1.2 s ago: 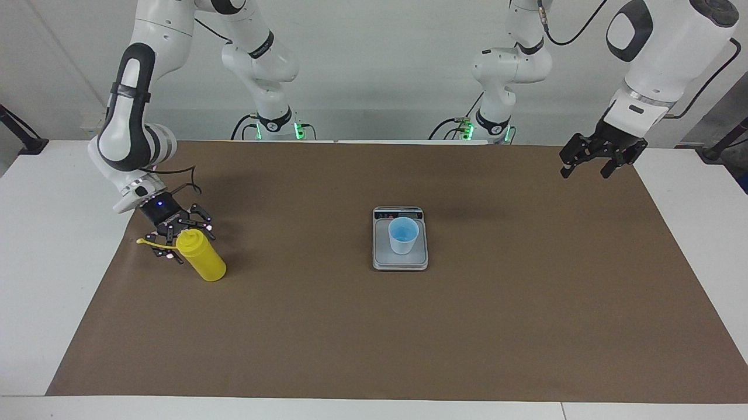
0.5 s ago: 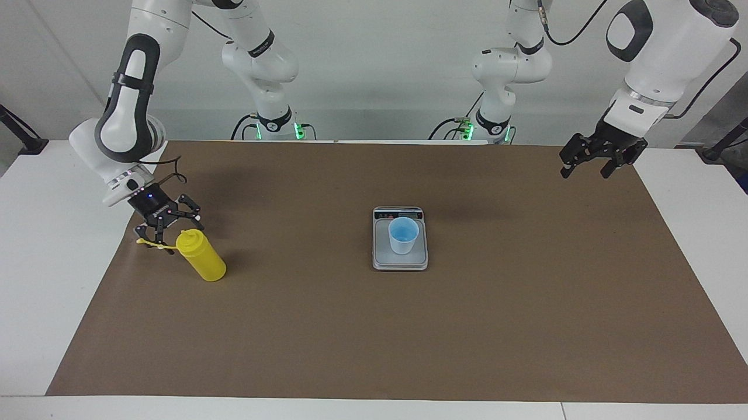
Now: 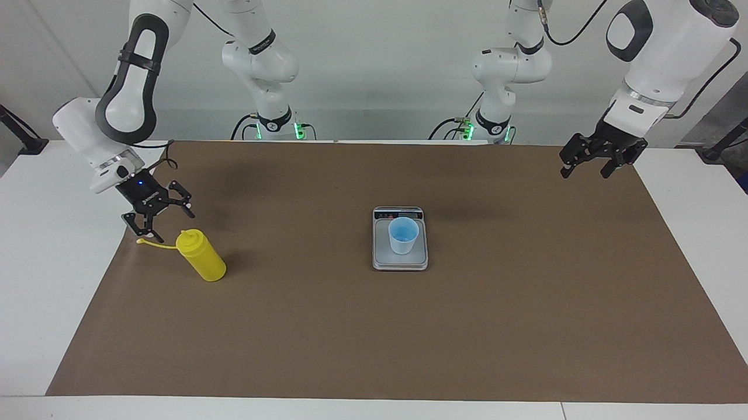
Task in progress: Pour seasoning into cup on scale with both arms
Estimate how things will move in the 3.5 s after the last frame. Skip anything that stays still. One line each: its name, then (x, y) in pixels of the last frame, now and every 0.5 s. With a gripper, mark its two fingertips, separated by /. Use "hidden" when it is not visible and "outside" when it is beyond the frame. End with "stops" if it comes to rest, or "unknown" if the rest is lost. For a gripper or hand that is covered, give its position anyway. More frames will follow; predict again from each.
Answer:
left gripper: (162, 241)/(193, 217) (160, 230)/(191, 205) (150, 221)/(184, 197) (141, 209)/(181, 191) (146, 198)/(189, 190) (153, 180)/(196, 179) (156, 167)/(198, 170) (155, 161)/(198, 165)

